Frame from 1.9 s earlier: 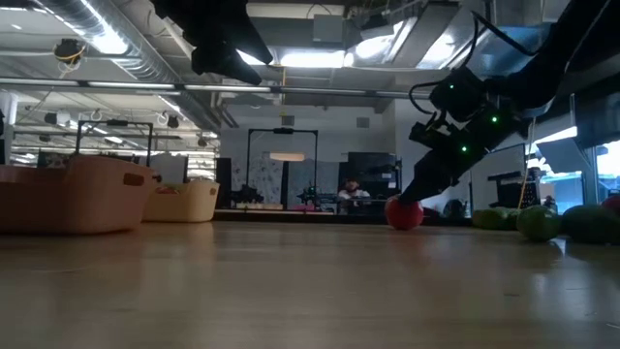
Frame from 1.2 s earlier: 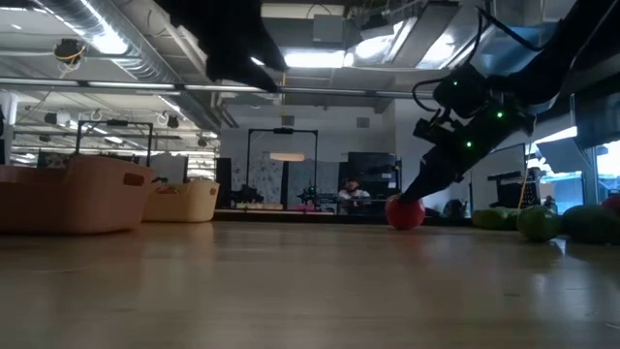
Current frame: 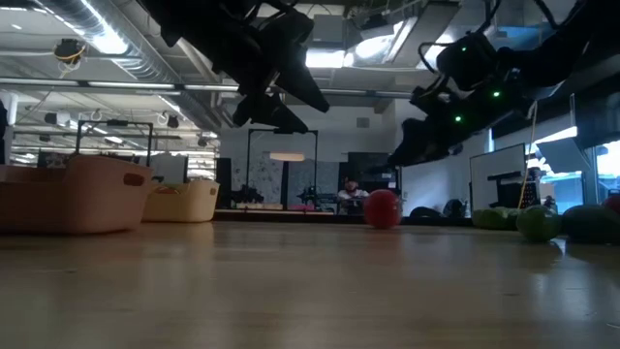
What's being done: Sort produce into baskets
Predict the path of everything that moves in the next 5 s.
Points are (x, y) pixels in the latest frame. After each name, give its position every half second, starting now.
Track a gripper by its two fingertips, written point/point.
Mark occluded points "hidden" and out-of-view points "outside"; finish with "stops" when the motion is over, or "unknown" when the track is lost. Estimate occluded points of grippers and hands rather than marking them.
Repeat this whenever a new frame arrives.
red apple: (383, 209) (376, 209) (377, 209) (377, 209) (377, 209) (381, 209) (383, 209) (375, 190) (375, 144) (377, 119) (367, 95)
robot's left gripper: (308, 130)/(326, 110) (310, 129)/(327, 109) (310, 129)/(327, 109) (309, 130)/(325, 110) (310, 129)/(326, 109) (310, 129)/(326, 109) (310, 128)/(327, 109) (312, 126)/(328, 107) (332, 95)/(342, 80) (340, 79)/(347, 68) (336, 75)/(347, 73)
robot's right gripper: (388, 166)/(403, 166) (376, 170)/(396, 171) (377, 171)/(397, 170) (376, 193)/(397, 190) (371, 191)/(391, 190) (369, 211)/(391, 205) (370, 210)/(388, 203) (364, 190)/(375, 192) (371, 116)/(368, 134) (374, 101)/(368, 123) (365, 73)/(356, 97)

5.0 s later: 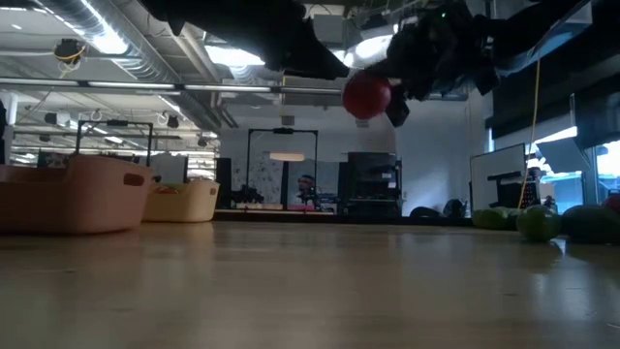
red apple: (367, 95) (349, 79) (343, 67) (340, 69) (338, 70) (330, 72) (287, 82) (226, 118) (194, 145) (195, 165) (192, 177)
robot's left gripper: (336, 75)/(347, 73) (334, 80)/(347, 72) (331, 80)/(351, 70) (332, 65)/(358, 61) (336, 65)/(353, 62) (329, 76)/(348, 73) (282, 74)/(301, 71) (215, 119)/(234, 127) (186, 142)/(208, 150) (189, 163)/(209, 174) (188, 168)/(207, 180)
robot's right gripper: (365, 73)/(356, 97) (346, 58)/(343, 85) (339, 46)/(338, 74) (335, 50)/(337, 79) (335, 49)/(337, 81) (358, 45)/(358, 76) (396, 124)/(401, 136) (378, 157)/(384, 168) (372, 157)/(377, 169) stops

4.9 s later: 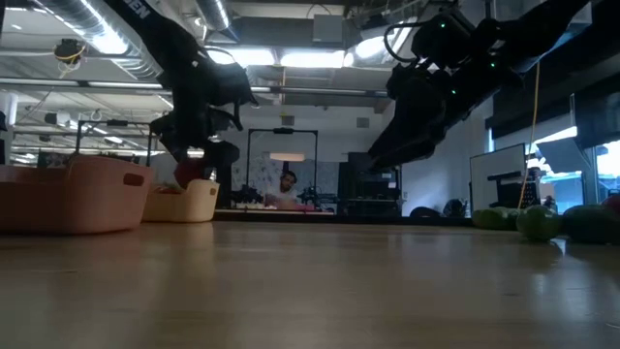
red apple: (191, 174) (197, 187) hidden hidden hidden hidden hidden hidden hidden hidden hidden
long green cucumber: (539, 224) (539, 224) (539, 224) (539, 224) (539, 224) (539, 224) (539, 224) (539, 224) (531, 224) (513, 224) (497, 223)
robot's left gripper: (187, 168)/(207, 180) (192, 166)/(212, 179) (191, 166)/(212, 179) (195, 158)/(221, 173) (219, 133)/(244, 144) (237, 124)/(262, 131) stops
robot's right gripper: (371, 156)/(376, 168) (371, 155)/(376, 168) (371, 155)/(376, 168) (370, 155)/(376, 168) (386, 143)/(388, 155) (454, 145)/(448, 157) (524, 154)/(504, 169) (561, 174)/(533, 179) (562, 217)/(538, 205) (530, 221)/(511, 210) (512, 220)/(493, 206)

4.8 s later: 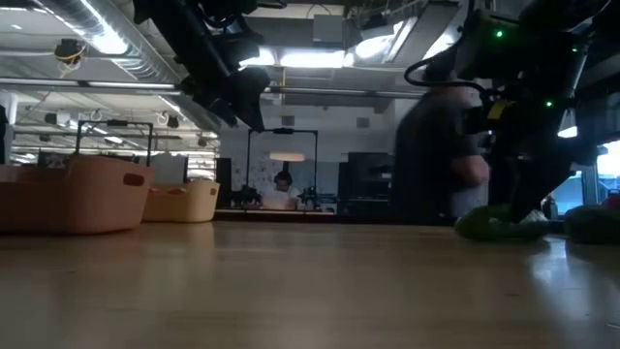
long green cucumber: (502, 224) (491, 220) (480, 217) (465, 211) (442, 196) (431, 169) (407, 114) (383, 78) (375, 80) (362, 78) (305, 70)
robot's left gripper: (237, 123)/(262, 131) (237, 124)/(262, 130) (238, 126)/(265, 129) (252, 118)/(276, 120) (280, 107)/(301, 108) (337, 102)/(360, 80) (350, 89)/(385, 54) (353, 62)/(386, 25) (359, 56)/(376, 36) (361, 53)/(376, 35) (331, 29)/(344, 10)
robot's right gripper: (513, 218)/(495, 207) (517, 230)/(500, 216) (491, 221)/(484, 213) (465, 211)/(460, 205) (437, 195)/(434, 189) (435, 169)/(431, 166) (407, 102)/(401, 110) (386, 74)/(380, 87) (379, 78)/(374, 90) (390, 69)/(379, 90) (457, 97)/(436, 116)

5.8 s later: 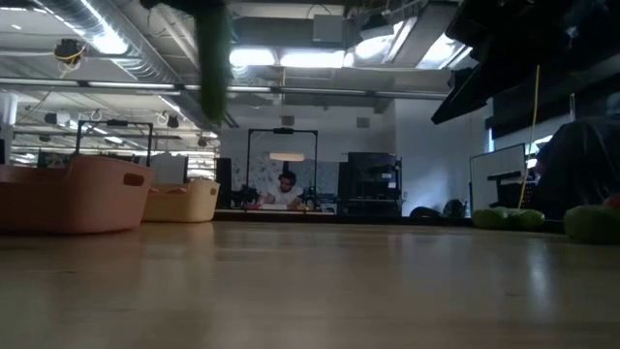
long green cucumber: (213, 56) (127, 102) (85, 136) (71, 156) (57, 175) hidden hidden hidden hidden hidden hidden
robot's left gripper: (216, 23)/(221, 11) (142, 71)/(148, 69) (106, 119)/(109, 123) (92, 144)/(94, 151) (91, 142)/(94, 153) (128, 125)/(133, 126) (245, 76)/(253, 50) (264, 115)/(275, 95) (264, 120)/(275, 102) stops
robot's right gripper: (451, 108)/(435, 122) (452, 109)/(436, 123) (458, 131)/(442, 142) (459, 133)/(443, 143) (459, 133)/(443, 143) (459, 133)/(443, 143) (466, 136)/(450, 149) (525, 141)/(510, 150) (578, 179)/(575, 178) (599, 213)/(594, 204) (604, 223)/(597, 215)

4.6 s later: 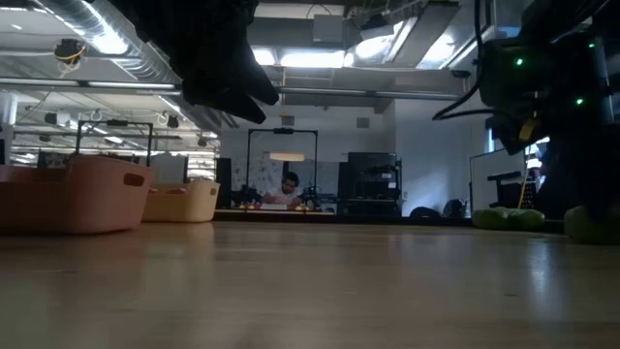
stubby green vegetable: (596, 224) (596, 224) (577, 216) (495, 167) (429, 119) (400, 72) (392, 33) (378, 20) (367, 14) stops
robot's left gripper: (265, 120)/(275, 102) (264, 120)/(275, 102) (274, 110)/(285, 90) (278, 107)/(291, 85) (290, 101)/(305, 78) (325, 56)/(336, 30) (358, 22)/(371, 8) (360, 12)/(373, 0) stops
robot's right gripper: (601, 217)/(596, 207) (603, 222)/(597, 216) (577, 208)/(570, 204) (482, 154)/(479, 159) (431, 115)/(428, 123) (403, 61)/(397, 76) (397, 15)/(388, 36) (383, 9)/(374, 31) outside/(364, 23) outside/(361, 16) outside/(362, 26)

